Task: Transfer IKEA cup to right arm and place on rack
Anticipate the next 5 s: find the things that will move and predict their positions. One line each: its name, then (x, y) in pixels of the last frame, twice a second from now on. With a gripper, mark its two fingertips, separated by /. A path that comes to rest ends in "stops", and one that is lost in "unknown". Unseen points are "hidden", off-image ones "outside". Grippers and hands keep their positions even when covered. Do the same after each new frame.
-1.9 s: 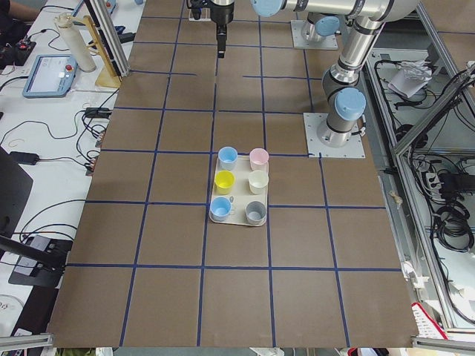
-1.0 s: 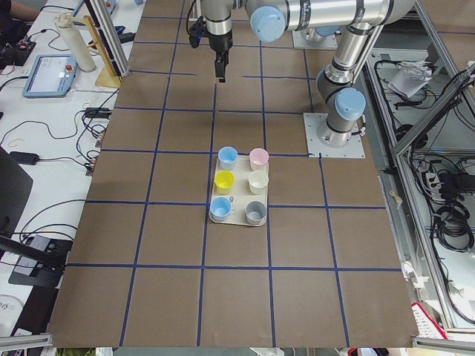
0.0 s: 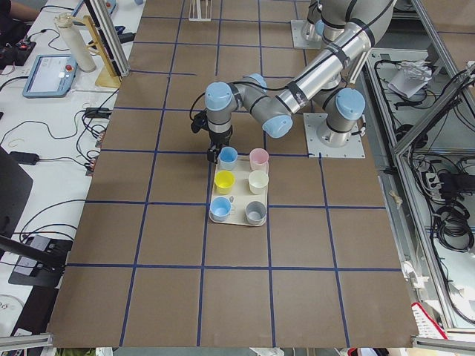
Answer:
light blue cup: (228, 158) (228, 158) (228, 158) (229, 159) (228, 153) (227, 146) (225, 121) (221, 76) (218, 32) hidden hidden
black two-finger gripper: (212, 162)/(222, 155) (213, 166)/(225, 158) (216, 166)/(225, 160) (220, 164)/(225, 161) (220, 159)/(223, 157) (217, 152)/(222, 150) (217, 127)/(220, 125) (218, 83)/(220, 79) (220, 38)/(220, 34) outside outside

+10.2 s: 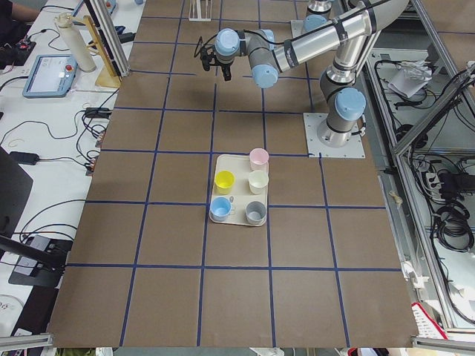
black two-finger gripper: (228, 80)/(226, 74) (225, 74)/(224, 69) (222, 68)/(222, 64) (222, 66)/(222, 61) stops

